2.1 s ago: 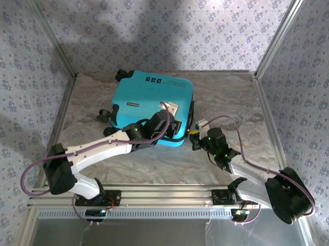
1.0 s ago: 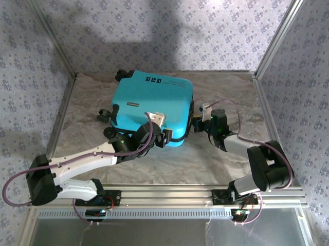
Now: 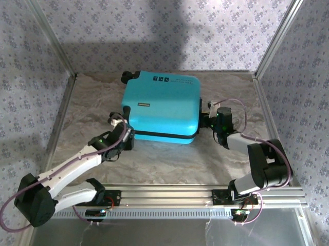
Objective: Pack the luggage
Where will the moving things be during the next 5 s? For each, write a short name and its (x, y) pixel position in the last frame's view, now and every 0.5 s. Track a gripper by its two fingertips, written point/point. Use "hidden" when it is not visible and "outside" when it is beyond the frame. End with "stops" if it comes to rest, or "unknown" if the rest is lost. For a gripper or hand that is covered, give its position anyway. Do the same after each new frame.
turquoise hard-shell suitcase: (160, 107) (161, 106) (162, 105) (163, 105) (163, 105) (163, 105) (164, 105) (164, 105) (164, 105) (162, 105) (153, 105)
left gripper: (133, 134)/(131, 147) (123, 115)/(122, 128) (123, 98)/(121, 116) (148, 104)/(145, 117) (186, 119)/(183, 125) (196, 122)/(193, 127) (204, 123)/(200, 129) (201, 124)/(198, 129) (199, 124)/(196, 130) (189, 125)/(186, 131) (167, 128)/(163, 136)
right gripper: (200, 116)/(200, 121) (197, 122)/(197, 127) (195, 126)/(195, 131) (195, 127)/(194, 132) (195, 128)/(195, 132) (197, 128)/(196, 132) (200, 128)/(200, 133) (204, 119)/(203, 124) (207, 110)/(207, 115) (205, 110)/(205, 115) (197, 121)/(197, 125)

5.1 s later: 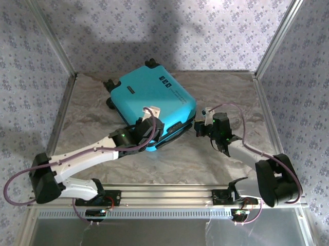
turquoise hard-shell suitcase: (152, 105) (150, 105) (148, 105) (147, 105) (146, 104) (137, 106) (130, 106) stops
left gripper: (162, 129)/(159, 137) (169, 122)/(165, 130) (175, 116)/(171, 123) (178, 114)/(174, 120) (168, 116)/(164, 122) (153, 118)/(149, 125) (146, 118)/(142, 125) (144, 115)/(140, 123) (133, 116)/(130, 125) (115, 117)/(110, 126) (110, 114)/(100, 122)
right gripper: (195, 123)/(195, 127) (193, 123)/(193, 127) (190, 122)/(191, 126) (190, 121)/(191, 125) (189, 117)/(190, 121) (177, 124)/(179, 128) (168, 127)/(170, 131) (166, 123)/(168, 127) (167, 118)/(172, 119) (165, 114)/(176, 108) (156, 114)/(168, 105)

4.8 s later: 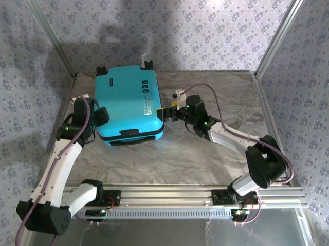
turquoise hard-shell suitcase: (129, 104) (130, 104) (146, 100) (166, 98) (172, 98) stops
left gripper: (107, 115)/(99, 122) (113, 113)/(102, 121) (132, 109)/(119, 118) (152, 107)/(139, 116) (149, 110)/(137, 117) (131, 114)/(123, 119) (115, 119)/(110, 122) (107, 124)/(103, 129) (108, 124)/(106, 130) (113, 121)/(111, 127) (113, 121)/(111, 127)
right gripper: (158, 114)/(170, 105) (153, 114)/(165, 106) (166, 113)/(178, 106) (184, 111)/(198, 108) (198, 113)/(209, 111) (211, 118)/(219, 115) (221, 123)/(226, 119) (221, 125)/(226, 121) (221, 124)/(226, 120) (222, 124)/(226, 119) (220, 124)/(224, 122)

